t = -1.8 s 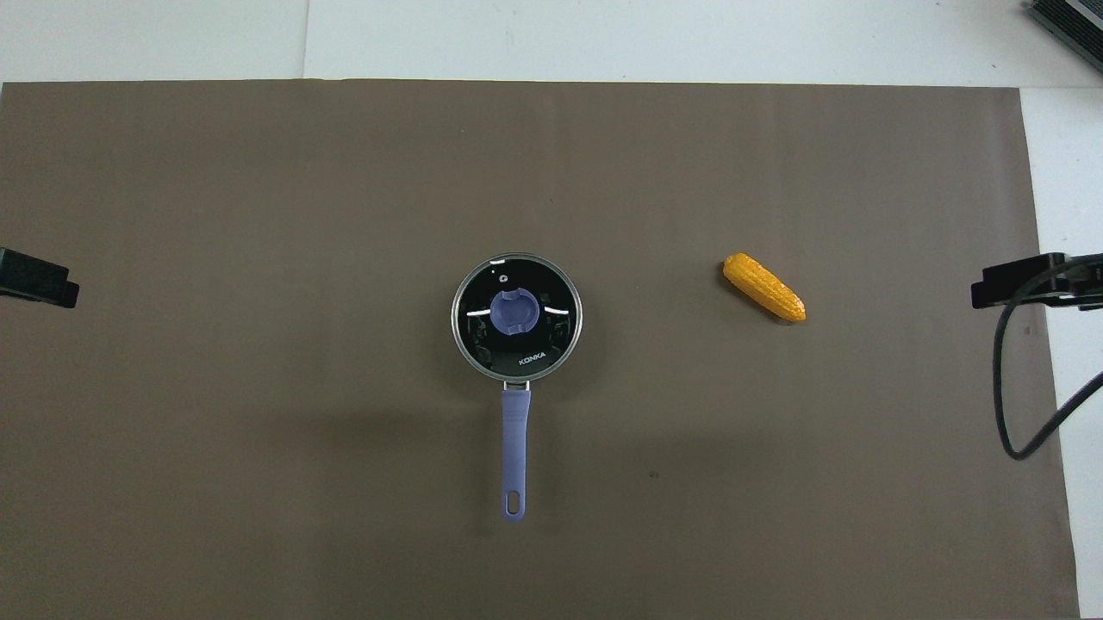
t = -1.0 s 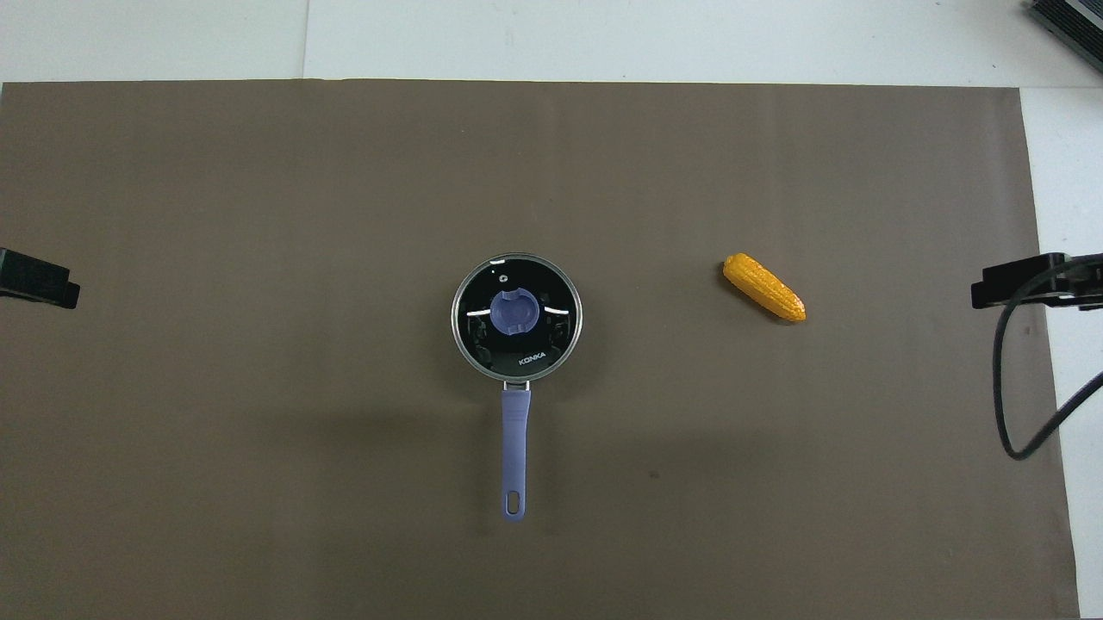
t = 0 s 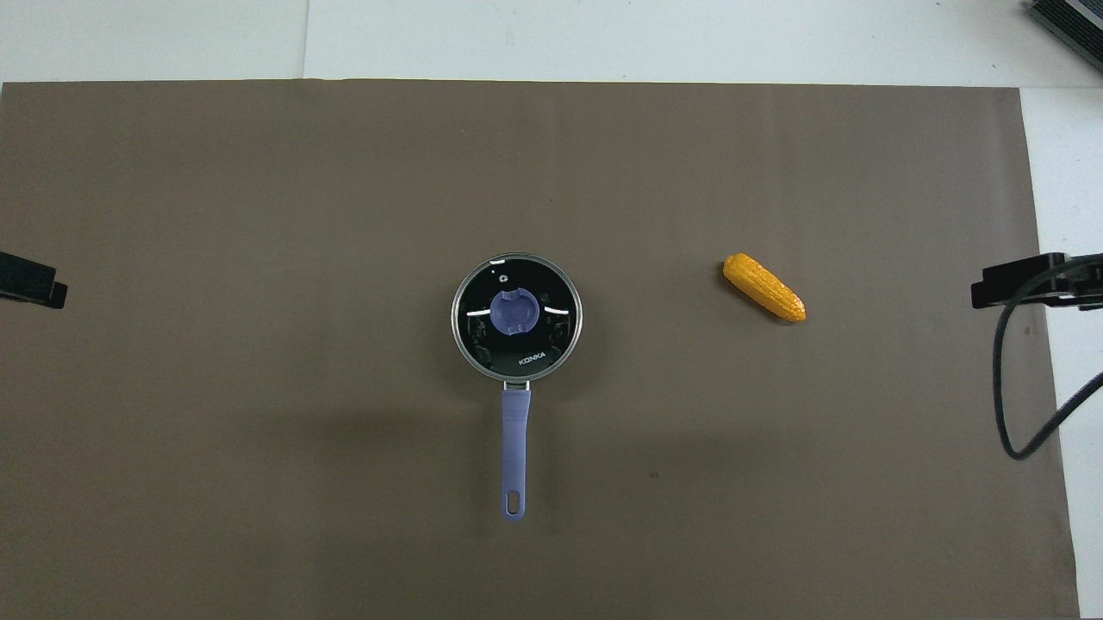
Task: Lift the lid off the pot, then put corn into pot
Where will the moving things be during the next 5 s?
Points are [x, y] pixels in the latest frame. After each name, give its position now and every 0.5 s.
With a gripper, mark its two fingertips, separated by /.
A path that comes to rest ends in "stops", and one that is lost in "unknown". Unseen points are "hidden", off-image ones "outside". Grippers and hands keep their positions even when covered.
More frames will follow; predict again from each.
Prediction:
robot's left gripper: [52, 296]/outside [52, 296]/outside [52, 296]/outside [52, 296]/outside [52, 296]/outside [52, 296]/outside [77, 295]/outside [212, 288]/[116, 278] [290, 289]/[198, 283] [377, 285]/[291, 288] [456, 285]/[382, 299]
robot's right gripper: [1081, 298]/[981, 296] [1081, 298]/[981, 296] [1081, 298]/[981, 296] [1081, 298]/[981, 296] [1081, 298]/[981, 296] [1081, 298]/[981, 296] [1081, 298]/[981, 296] [1081, 298]/[981, 296] [1068, 297]/[968, 298] [994, 279]/[909, 294] [868, 247]/[808, 281]

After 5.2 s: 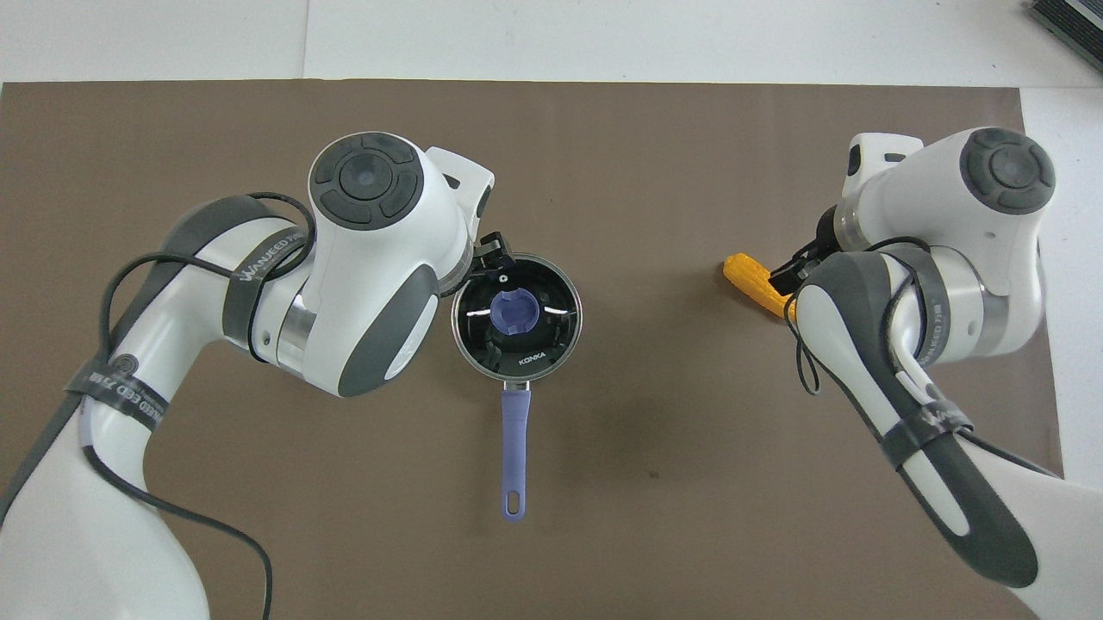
glass lid with blue knob: [517, 317] [517, 317] [517, 317] [516, 317] [510, 313] [461, 290] [359, 266] [244, 264] [173, 312] [137, 349] [157, 344]
yellow corn cob: [763, 288] [763, 288] [763, 288] [763, 288] [763, 288] [763, 285] [754, 273] [731, 255] [645, 258] [565, 277] [535, 295]
robot's left gripper: [487, 270]/[419, 294] [527, 292]/[460, 310] [544, 304]/[477, 319] [536, 306]/[487, 317] [534, 305]/[488, 315] [485, 276]/[435, 282] [369, 246]/[313, 251] [254, 255]/[196, 256] [176, 308]/[119, 303] [138, 347]/[84, 340] [157, 344]/[107, 338]
robot's right gripper: [827, 233]/[779, 276] [775, 239]/[740, 285] [773, 254]/[739, 299] [760, 271]/[745, 288] [760, 271]/[745, 288] [760, 271]/[745, 288] [768, 259]/[749, 275] [733, 250]/[708, 263] [650, 253]/[622, 261] [579, 258]/[551, 263] [544, 265]/[518, 270]

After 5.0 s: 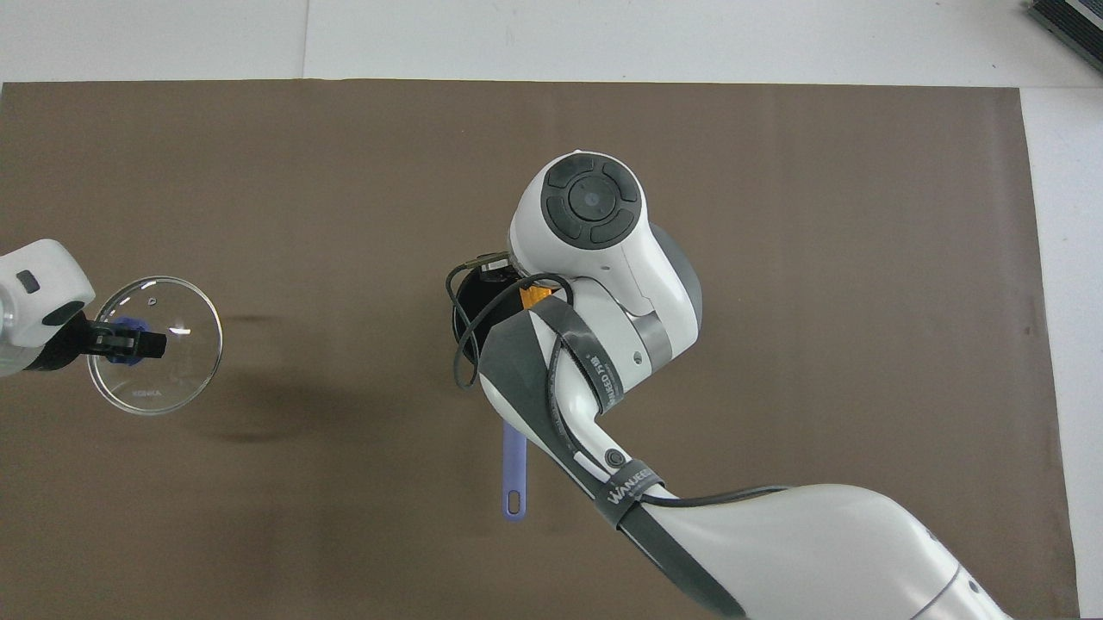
glass lid with blue knob: [155, 344] [185, 341] [198, 343] stops
yellow corn cob: [536, 294] [527, 305] [524, 317] stops
robot's left gripper: [156, 343]/[107, 337] [189, 339]/[145, 334] [204, 336]/[146, 330] [181, 291]/[110, 294] [171, 263]/[93, 271] [140, 258]/[53, 267] [103, 273]/[9, 283] [125, 285]/[32, 292] [109, 303]/[12, 304] [104, 303]/[5, 304] [93, 302]/outside
robot's right gripper: [546, 265]/[519, 270] [537, 273]/[512, 278] [533, 291]/[508, 296] [535, 296]/[507, 303] [553, 290]/[491, 304] [621, 252]/[551, 262] [795, 233]/[715, 233] [935, 235]/[845, 226] [1051, 277]/[943, 270] [1065, 299]/[958, 290] [1089, 298]/[983, 295]

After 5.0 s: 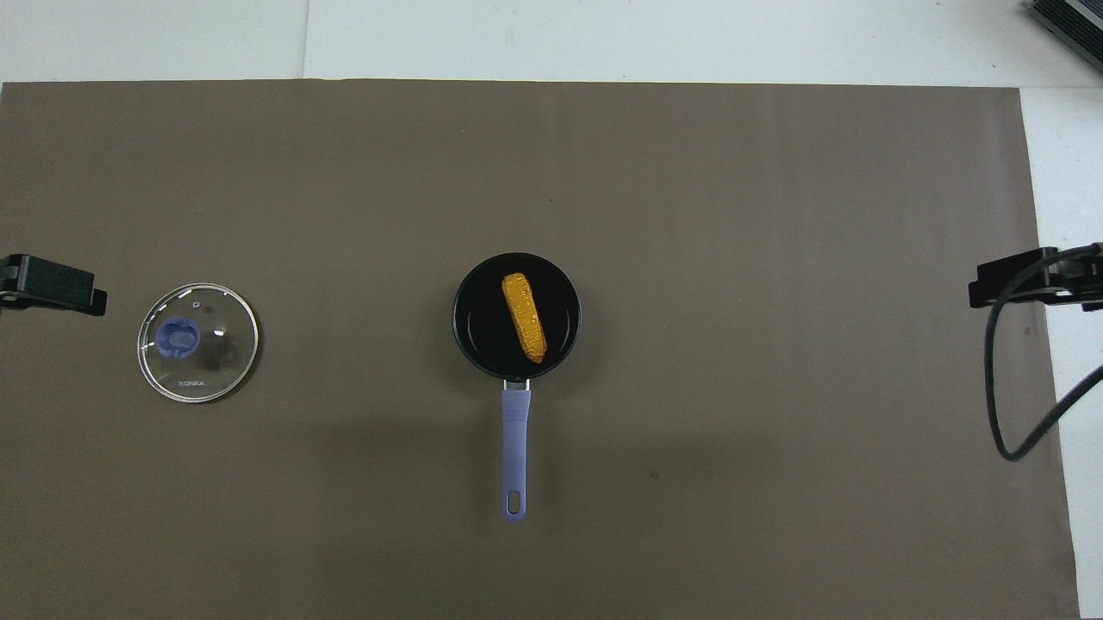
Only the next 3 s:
robot's right gripper: [1085, 298]/[979, 295] [1089, 311]/[984, 310] [1081, 312]/[976, 313] [1052, 314]/[946, 315] [1067, 314]/[961, 313] stops

